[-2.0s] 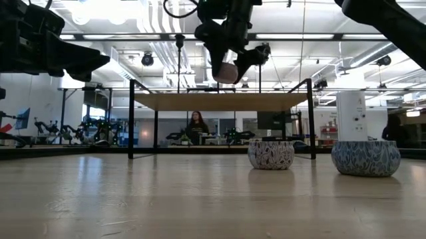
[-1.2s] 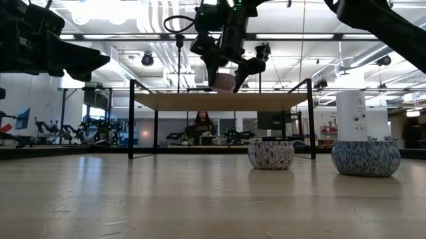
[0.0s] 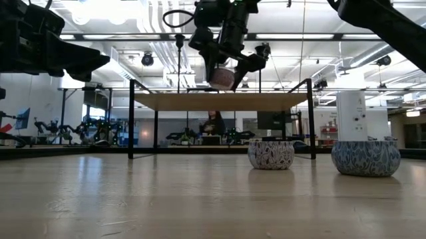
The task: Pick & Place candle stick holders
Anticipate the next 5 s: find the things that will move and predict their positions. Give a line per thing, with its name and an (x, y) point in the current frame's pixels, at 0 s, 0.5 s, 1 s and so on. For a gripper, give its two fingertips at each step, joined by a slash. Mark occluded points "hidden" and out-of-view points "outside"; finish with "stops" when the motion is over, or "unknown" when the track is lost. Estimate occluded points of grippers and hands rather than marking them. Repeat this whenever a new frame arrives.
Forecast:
pink patterned candle holder: (222, 79) (230, 81) (233, 82) (228, 82) (222, 80) (219, 81) (220, 84) (220, 88) stops
robot's right gripper: (211, 82)/(232, 90) (226, 86)/(245, 91) (223, 87)/(241, 92) (216, 83)/(232, 90) (211, 80)/(226, 89) (215, 82)/(225, 90) (219, 95)/(229, 99) (214, 94)/(227, 99) (212, 93)/(227, 99) (215, 88)/(229, 94) (219, 70)/(234, 79)

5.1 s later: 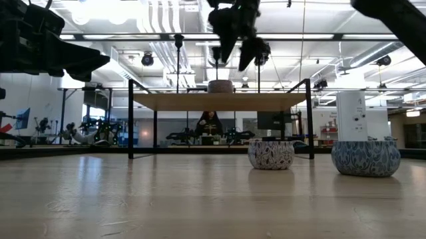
robot's right gripper: (225, 63)/(240, 72) outside/(258, 15) outside outside (302, 23)/(302, 53) (343, 71)/(333, 94) (378, 86)/(346, 104) (391, 104)/(353, 118) (397, 131)/(355, 138) (379, 153)/(345, 154) (387, 179)/(352, 173)

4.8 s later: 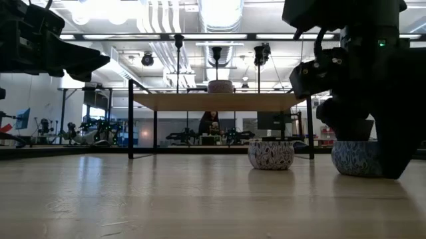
blue patterned candle holder: (365, 159) (365, 159) (366, 159) (361, 134) (331, 84) (298, 62) (278, 69) (266, 74) (263, 74) (260, 74) (262, 82)
robot's right gripper: (391, 179)/(353, 173) (383, 179)/(349, 172) (379, 178)/(353, 173) (379, 171)/(356, 168) (327, 78)/(324, 94) (292, 63)/(297, 74) (275, 74)/(284, 83) (257, 78)/(266, 85) (256, 81)/(269, 86) (250, 81)/(268, 85) (253, 89)/(273, 92)

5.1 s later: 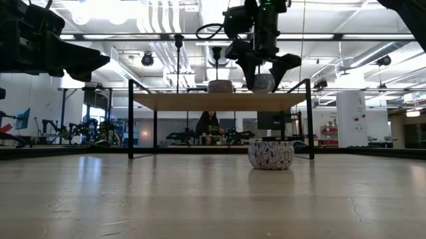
robot's right gripper: (251, 90)/(271, 93) (253, 96)/(273, 98) (253, 95)/(273, 98) (252, 95)/(274, 99) (252, 89)/(275, 93) (244, 41)/(266, 54) outside (355, 9)/(345, 23) (336, 75)/(334, 78) (326, 131)/(326, 131) (308, 147)/(308, 147)

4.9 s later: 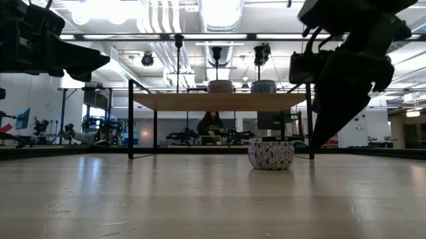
white and purple patterned candle holder: (271, 155) (254, 155) (236, 154) (219, 154) stops
robot's right gripper: (312, 147)/(312, 147) (293, 157)/(293, 157) (229, 154)/(229, 154) (253, 125)/(253, 125) (294, 96)/(294, 96) (315, 98)/(315, 98) (325, 104)/(325, 104) (325, 92)/(325, 92) (328, 67)/(328, 67) stops

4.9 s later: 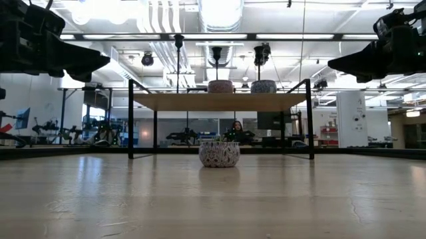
robot's left gripper: (108, 65)/(100, 61) (108, 65)/(100, 61) (109, 63)/(100, 63) (109, 35)/(101, 21) outside (160, 2)/outside (187, 33)/(177, 22) (203, 63)/(190, 57) (226, 86)/(214, 81) (220, 112)/(206, 109) (222, 121)/(213, 117)

